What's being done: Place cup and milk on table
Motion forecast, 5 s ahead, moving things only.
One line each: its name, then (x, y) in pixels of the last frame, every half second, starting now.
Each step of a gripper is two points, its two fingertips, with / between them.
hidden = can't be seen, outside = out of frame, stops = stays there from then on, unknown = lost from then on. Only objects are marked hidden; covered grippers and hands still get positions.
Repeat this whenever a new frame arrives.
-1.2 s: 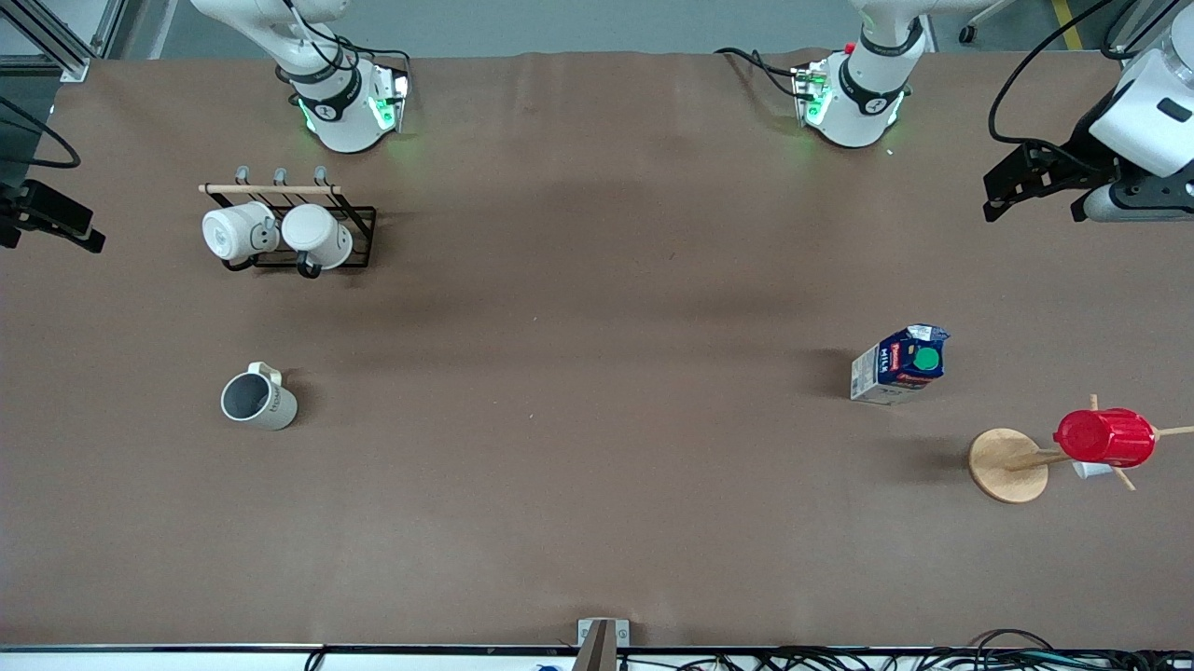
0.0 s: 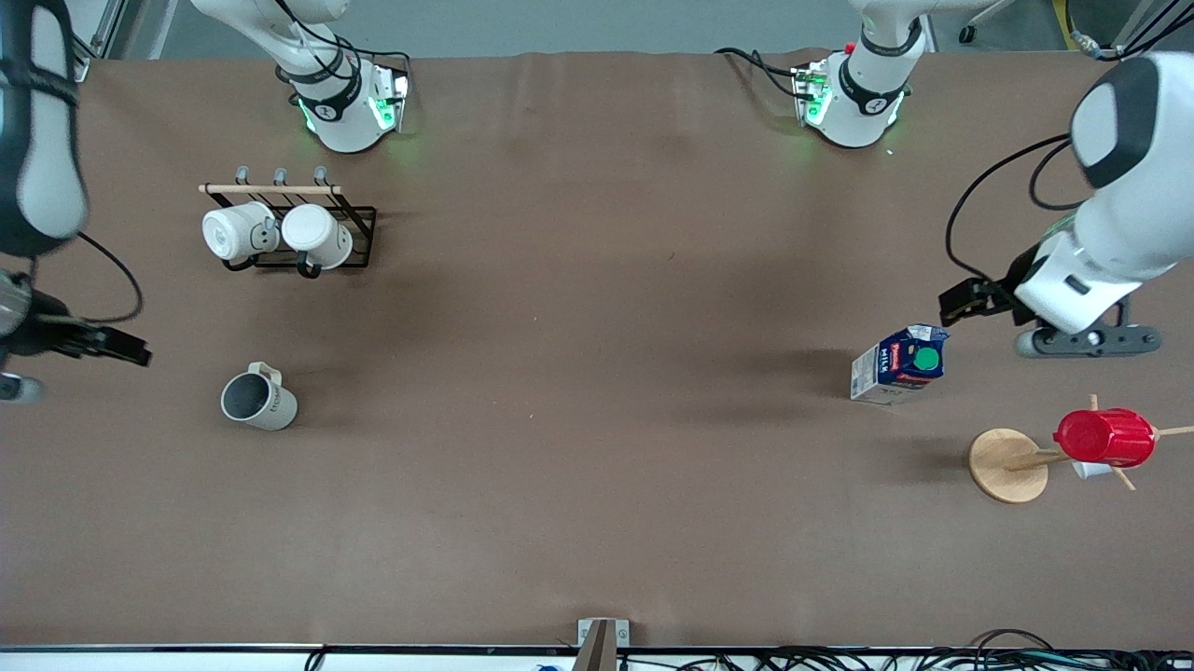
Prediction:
grey mug: (259, 397) (259, 397) (259, 397) (259, 397) (289, 397) (438, 393) (551, 381) (602, 373) stops
blue and white milk carton: (897, 363) (897, 363) (897, 363) (897, 363) (900, 365) (909, 376) (909, 381) (882, 376) (845, 372) (820, 372) (767, 376)
robot's left gripper: (946, 323)/(1013, 320) (907, 345)/(966, 344) (899, 358)/(949, 358) (902, 356)/(936, 356) (906, 356)/(930, 357) (920, 365)/(946, 366) (919, 369)/(946, 370) (886, 364)/(912, 363) (848, 358)/(874, 358) (832, 357)/(858, 357) (773, 362)/(799, 361)
robot's right gripper: (86, 353)/(147, 361) (174, 383)/(226, 389) (202, 394)/(248, 398) (226, 400)/(233, 401) (255, 401)/(258, 401) (409, 391)/(412, 392) (534, 382)/(536, 383) (585, 364)/(587, 365) (581, 367)/(583, 367) (569, 367)/(594, 373) (462, 368)/(516, 393)

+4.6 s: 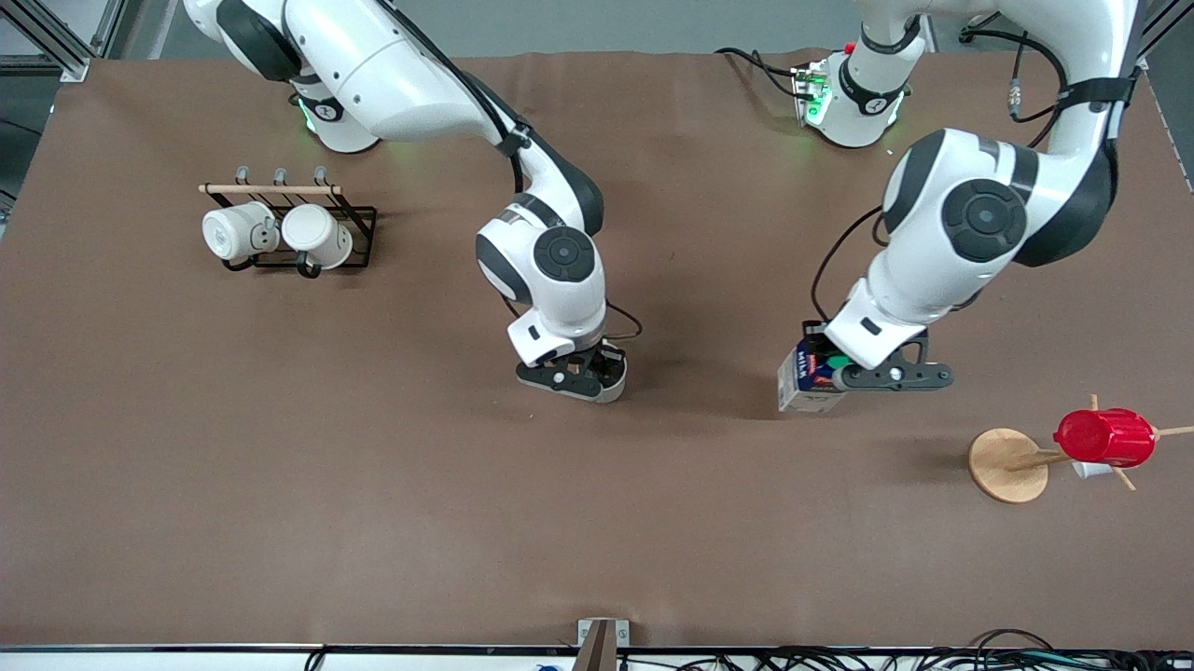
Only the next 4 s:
blue and white milk carton: (812, 373) (750, 377) (686, 375) (661, 369) stops
robot's left gripper: (817, 359)/(843, 358) (757, 364)/(783, 363) (685, 367)/(708, 363) (654, 362)/(678, 358) (648, 375)/(706, 365) (875, 352)/(950, 342) (983, 285)/(1067, 286) (1009, 230)/(1094, 230) (1009, 227)/(1094, 228)
robot's right gripper: (561, 369)/(597, 378) (387, 362)/(442, 393) (91, 319)/(158, 350) outside/(71, 261) (35, 252)/(109, 265) stops

